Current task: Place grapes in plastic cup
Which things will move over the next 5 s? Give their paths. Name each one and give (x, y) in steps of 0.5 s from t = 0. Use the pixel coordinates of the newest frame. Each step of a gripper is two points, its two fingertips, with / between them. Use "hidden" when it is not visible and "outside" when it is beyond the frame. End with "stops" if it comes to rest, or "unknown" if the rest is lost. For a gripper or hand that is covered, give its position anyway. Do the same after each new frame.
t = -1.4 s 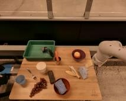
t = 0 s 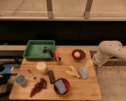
robot's right gripper: (87, 67)/(100, 65) (87, 67)/(99, 65) (83, 68)/(95, 64) (72, 68)/(82, 62) (62, 69)/(73, 62) (62, 69)/(73, 62) (60, 69)/(69, 62) (44, 72)/(53, 62) (42, 73)/(50, 63) (38, 79)/(46, 69) (37, 82)/(44, 73)

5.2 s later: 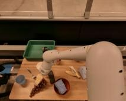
bunch of dark red grapes: (39, 87) (39, 87) (39, 87) (39, 87) (39, 88) (38, 89) (38, 90) (38, 90) (42, 85) (45, 80) (43, 74)
robot's right gripper: (37, 83)/(45, 74) (37, 86)/(44, 77) (36, 86)/(43, 77) (35, 88)/(42, 80) (35, 88)/(43, 79) (37, 87)/(44, 80) (42, 88)/(44, 86) (43, 87)/(44, 86) (44, 80)/(45, 80) (44, 73)/(45, 72) (42, 69)/(43, 69)

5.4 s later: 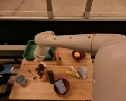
bunch of dark red grapes: (41, 70) (36, 66) (29, 63) (25, 61) (25, 61) (25, 62) (21, 63) (17, 66) (15, 69) (15, 73) (15, 75)
robot's right gripper: (38, 65)/(39, 64) (34, 61)/(34, 61) (25, 58)/(26, 57) (21, 57)/(21, 56) (21, 57)/(22, 56) (21, 57)/(21, 56) (17, 58)/(17, 57) (12, 61)/(12, 60) (8, 65)/(9, 65) (9, 69)/(9, 68) (9, 70)/(10, 70)

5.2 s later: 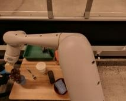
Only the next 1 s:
bunch of dark red grapes: (15, 75) (17, 76) (19, 78)
robot's right gripper: (10, 71)/(10, 70) (11, 72)/(11, 71) (12, 75)/(13, 73)

